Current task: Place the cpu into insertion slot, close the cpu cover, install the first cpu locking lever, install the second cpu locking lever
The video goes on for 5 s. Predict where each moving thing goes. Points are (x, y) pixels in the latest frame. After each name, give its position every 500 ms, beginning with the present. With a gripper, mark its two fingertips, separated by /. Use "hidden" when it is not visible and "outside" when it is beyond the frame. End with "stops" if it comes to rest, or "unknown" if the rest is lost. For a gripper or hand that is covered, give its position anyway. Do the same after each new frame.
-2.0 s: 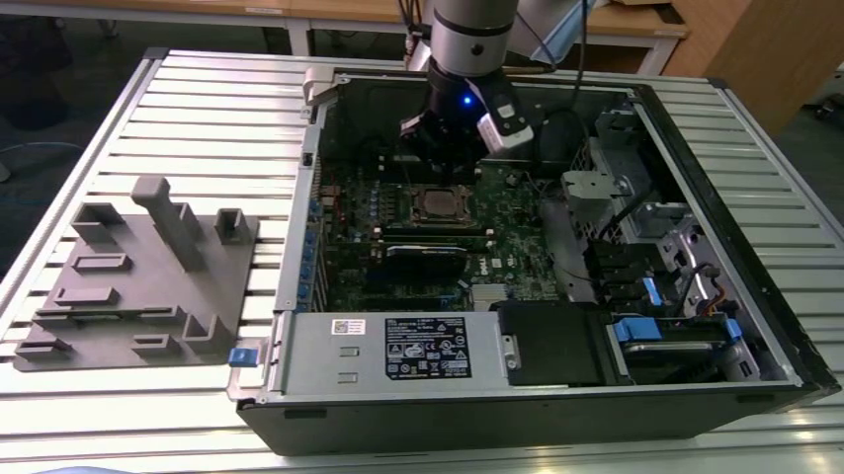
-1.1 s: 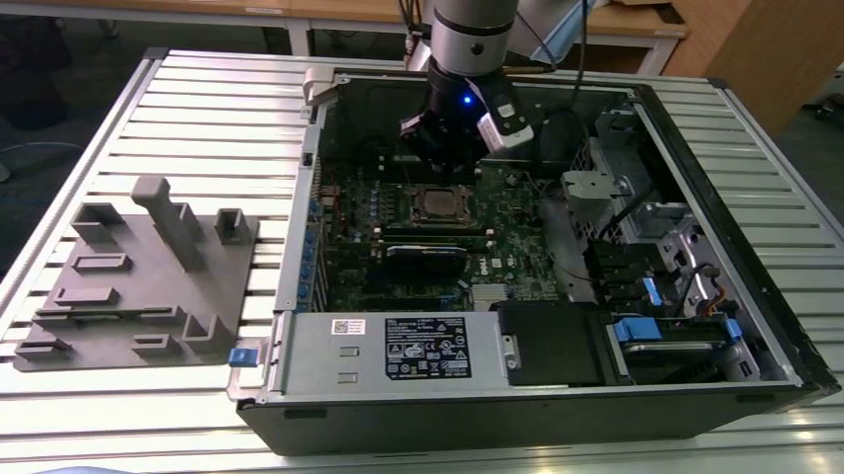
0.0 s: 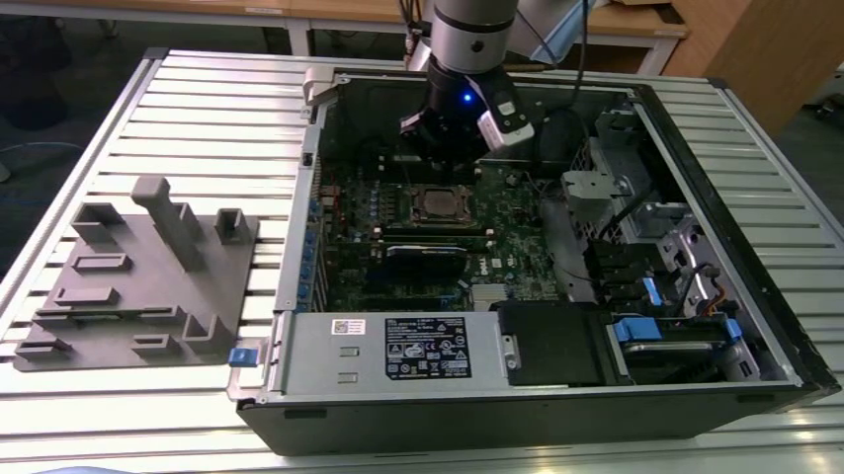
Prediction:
gripper: (445, 180)/(444, 180) (443, 180)/(443, 180) (441, 180)/(441, 180) (438, 180)/(438, 180) (435, 180)/(435, 180) (434, 180)/(434, 180) (433, 180)/(433, 180) (432, 180)/(432, 180) (432, 180)/(432, 180) (429, 180)/(429, 180) (420, 180)/(420, 180)

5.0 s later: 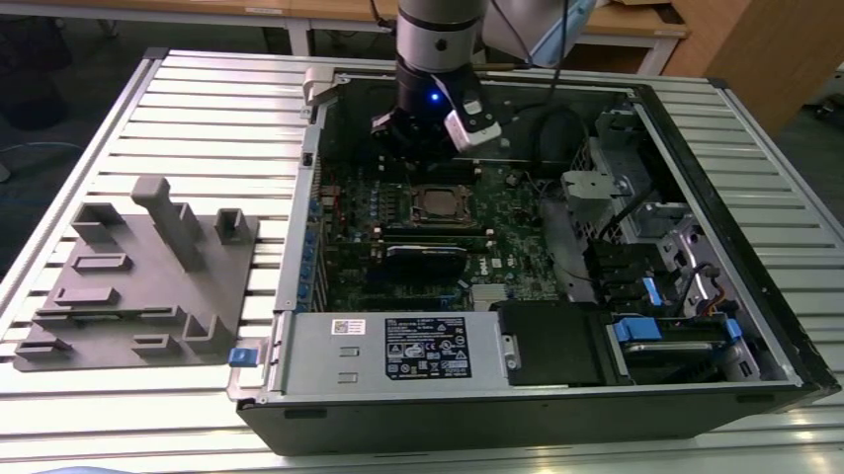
gripper: (420, 180)/(420, 180) (412, 180)/(412, 180) (405, 180)/(404, 180) (400, 180)/(400, 180) (400, 180)/(399, 180) (400, 177)/(399, 177) (398, 173)/(398, 173) (396, 167)/(395, 167) (393, 162)/(393, 162) stops

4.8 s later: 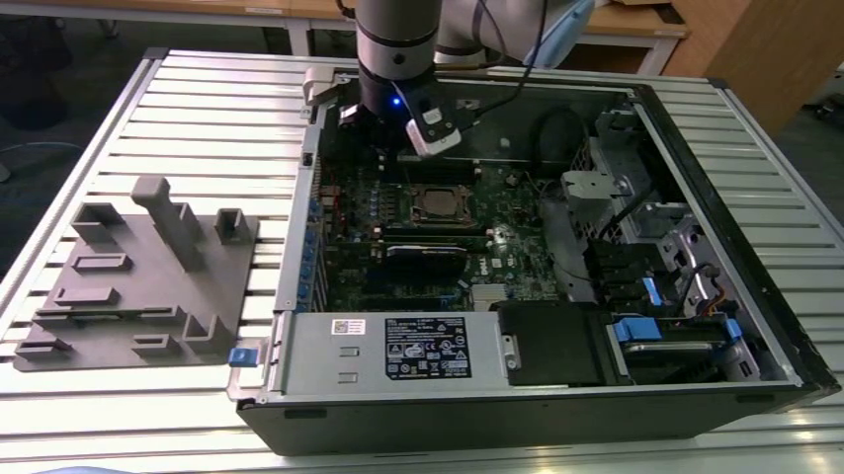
metal cpu locking lever: (407, 172) (408, 172) (409, 171) (410, 170) (412, 170) (415, 169) (427, 172) (434, 174) stops
gripper: (392, 160)/(392, 160) (394, 160)/(394, 160) (399, 160)/(399, 160) (404, 160)/(403, 160) (407, 160)/(407, 160) (410, 161)/(410, 161) (411, 161)/(411, 161) (412, 160)/(411, 160) (412, 160)/(411, 160) (415, 160)/(415, 160) (422, 161)/(422, 161)

